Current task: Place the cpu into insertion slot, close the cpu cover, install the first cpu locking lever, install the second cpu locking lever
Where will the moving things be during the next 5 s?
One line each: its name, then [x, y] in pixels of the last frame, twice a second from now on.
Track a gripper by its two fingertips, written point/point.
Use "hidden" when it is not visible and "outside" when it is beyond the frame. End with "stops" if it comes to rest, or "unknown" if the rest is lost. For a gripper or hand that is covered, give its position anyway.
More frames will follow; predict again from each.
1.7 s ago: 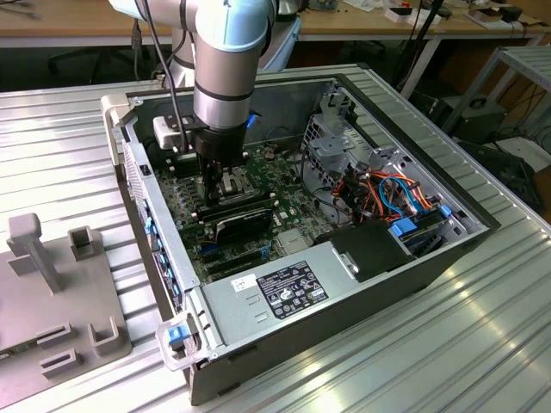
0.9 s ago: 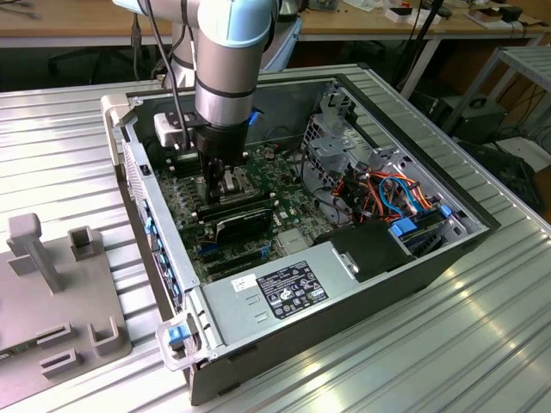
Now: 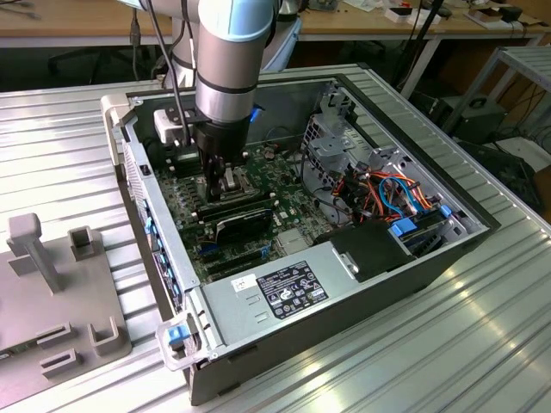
gripper: [215, 196]/[215, 196] [215, 199]/[215, 199] [214, 199]/[215, 199] [214, 198]/[214, 198] [213, 198]/[214, 198] [213, 198]/[213, 199] [213, 200]/[213, 200] [213, 197]/[213, 197] [213, 187]/[213, 187] [214, 182]/[214, 182] [217, 180]/[217, 181]

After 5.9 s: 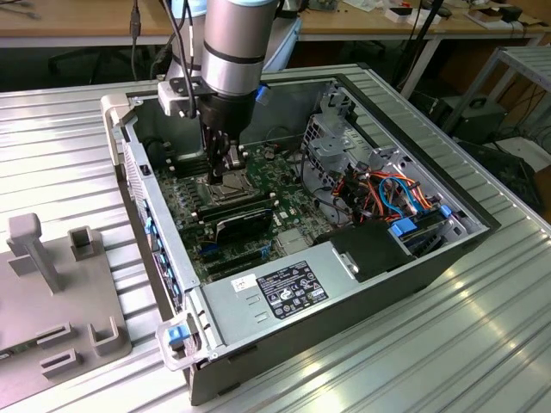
gripper: [217, 179]/[217, 179] [221, 176]/[221, 177] [226, 174]/[226, 175] [231, 175]/[232, 175] [232, 178]/[232, 179] [234, 180]/[234, 180] [239, 181]/[239, 181] [237, 184]/[237, 184] [233, 187]/[233, 187] [229, 190]/[230, 190] [225, 193]/[225, 193]

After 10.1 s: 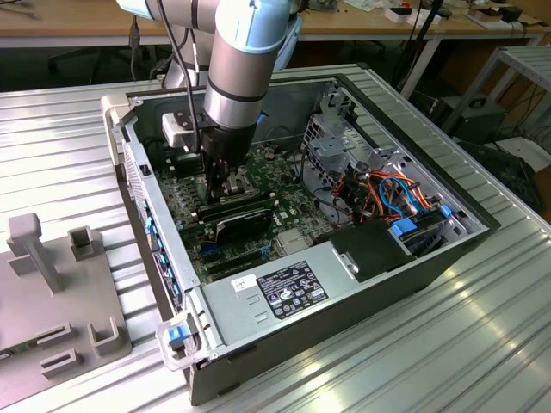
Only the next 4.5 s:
gripper: [214, 198]/[214, 198] [214, 197]/[214, 198] [213, 197]/[213, 197] [213, 196]/[213, 196] [213, 192]/[213, 193] [215, 185]/[215, 185] [221, 181]/[221, 181] [228, 179]/[228, 179] [238, 177]/[238, 178] [244, 181]/[244, 182]

